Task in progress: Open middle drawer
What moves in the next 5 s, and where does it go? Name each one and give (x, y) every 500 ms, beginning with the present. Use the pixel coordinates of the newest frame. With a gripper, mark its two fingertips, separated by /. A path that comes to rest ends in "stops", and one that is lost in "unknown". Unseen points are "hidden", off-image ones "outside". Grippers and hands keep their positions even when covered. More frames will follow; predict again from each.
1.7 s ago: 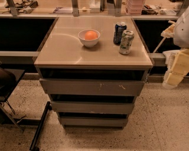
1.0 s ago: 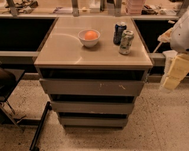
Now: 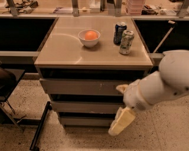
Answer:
robot gripper: (117, 88)/(112, 133) (116, 92)/(109, 134) (115, 97)/(106, 134) (115, 99)/(105, 132) (118, 96)/(108, 127) (118, 97)/(111, 123) (118, 96)/(110, 123) (122, 98)/(113, 126) (123, 100)/(114, 128) (123, 100)/(115, 127) (124, 97)/(116, 121)

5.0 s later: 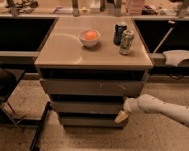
gray drawer: (92, 106) (92, 106) (92, 106) (92, 107) (92, 108) (92, 109) (92, 110) stops
robot gripper: (124, 97)/(116, 121) (121, 97)/(114, 122) (119, 99)/(113, 119) (118, 102)/(113, 115) (116, 105)/(114, 114) (114, 109)/(113, 114) (116, 114)/(115, 118) (117, 128)/(117, 131) (118, 141)/(118, 144) (119, 145)/(119, 148) (121, 138)/(116, 150)

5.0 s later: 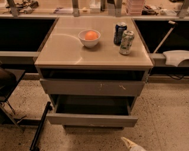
robot gripper: (121, 138)/(116, 150) (123, 127)/(114, 150) (122, 120)/(112, 150) (122, 115)/(112, 147) (128, 106)/(118, 139) (125, 104)/(116, 137) (118, 103)/(111, 134) (112, 102)/(106, 133) (115, 104)/(108, 135) (115, 107)/(110, 130) (116, 110)/(111, 125)

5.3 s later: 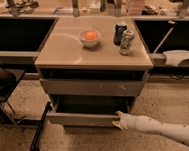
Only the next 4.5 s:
gray drawer: (92, 111) (92, 111) (92, 112) (92, 113) (92, 114) (92, 115) stops
robot gripper: (116, 112)/(113, 122) (116, 113)/(112, 123) (115, 115)/(112, 123) (114, 117)/(112, 125) (114, 119)/(112, 126) (114, 121)/(113, 128) (116, 123)/(115, 129) (116, 124)/(114, 129) (115, 124)/(114, 129) (117, 122)/(113, 135)

